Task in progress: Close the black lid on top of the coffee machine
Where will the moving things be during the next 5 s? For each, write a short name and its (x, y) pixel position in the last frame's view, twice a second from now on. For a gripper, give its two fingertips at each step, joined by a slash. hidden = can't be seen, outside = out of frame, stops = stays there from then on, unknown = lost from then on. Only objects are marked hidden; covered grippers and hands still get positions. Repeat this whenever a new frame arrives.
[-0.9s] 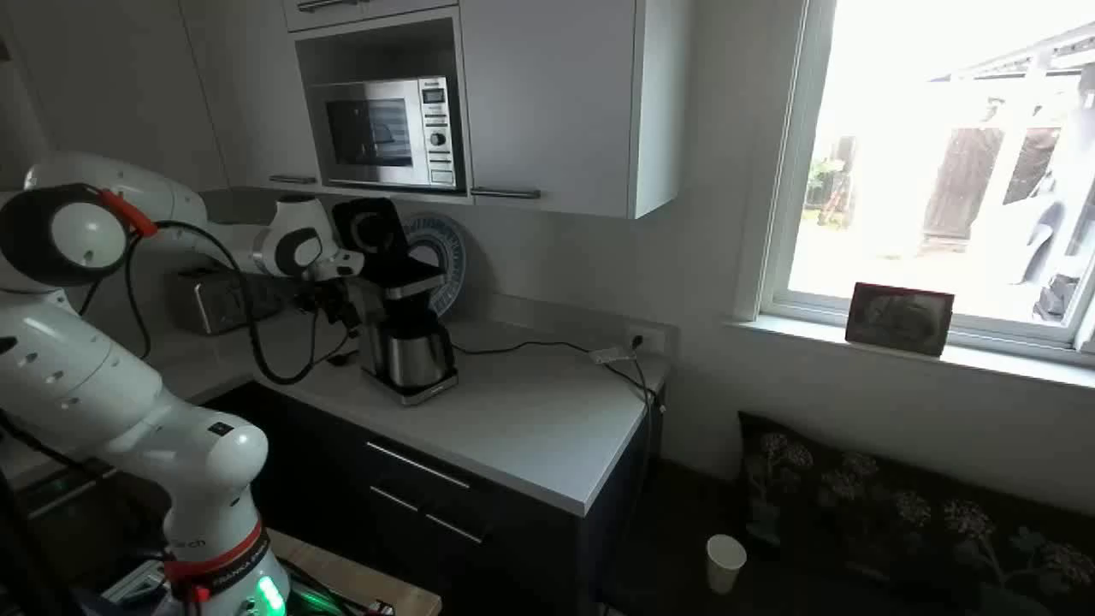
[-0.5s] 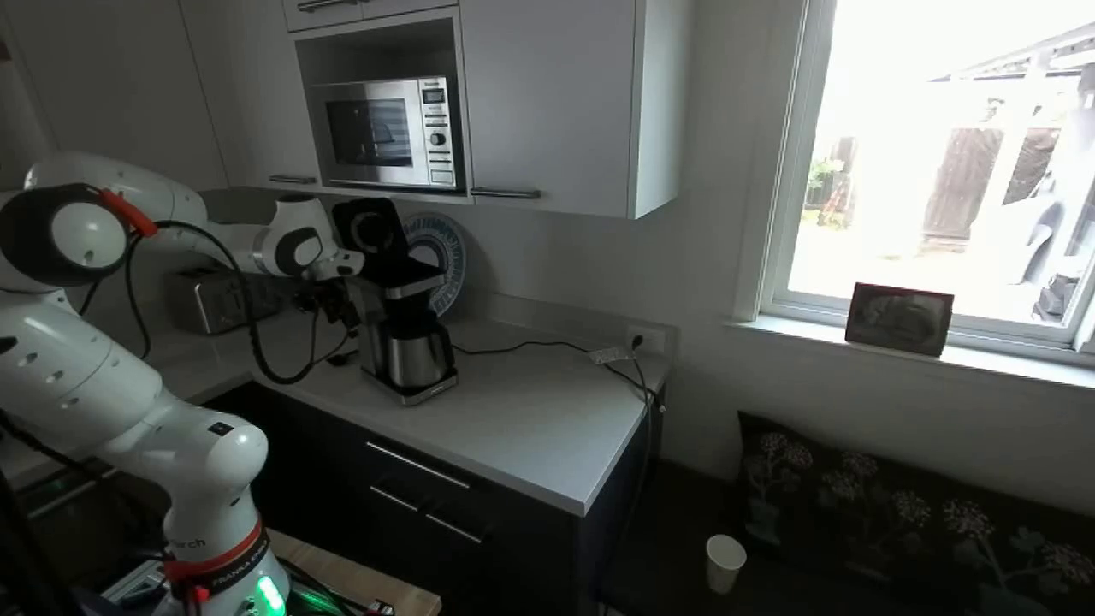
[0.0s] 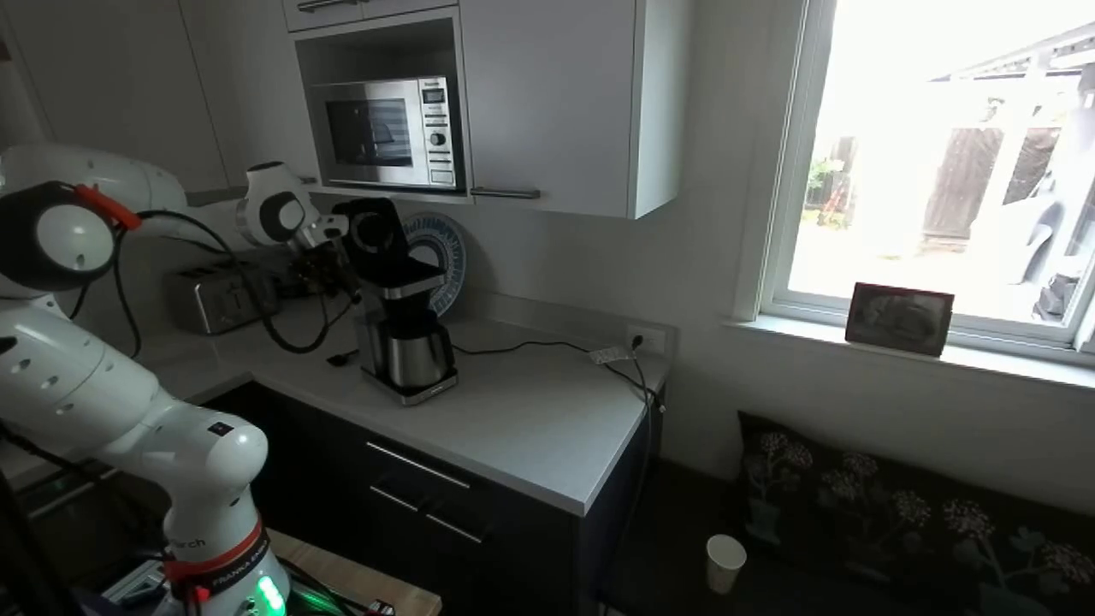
black coffee machine lid: (370, 228) (370, 228) (370, 228) (370, 228) (370, 228) (370, 228) (371, 228) (377, 230) (392, 269) stops
gripper: (360, 301)/(336, 296) (347, 262)/(322, 264) (349, 255)/(324, 259) (354, 227)/(329, 241) (345, 205)/(325, 227) (346, 194)/(332, 217) (356, 190)/(346, 213) (362, 181)/(355, 205) (383, 184)/(375, 206) (391, 204)/(374, 215) (391, 214)/(367, 211)

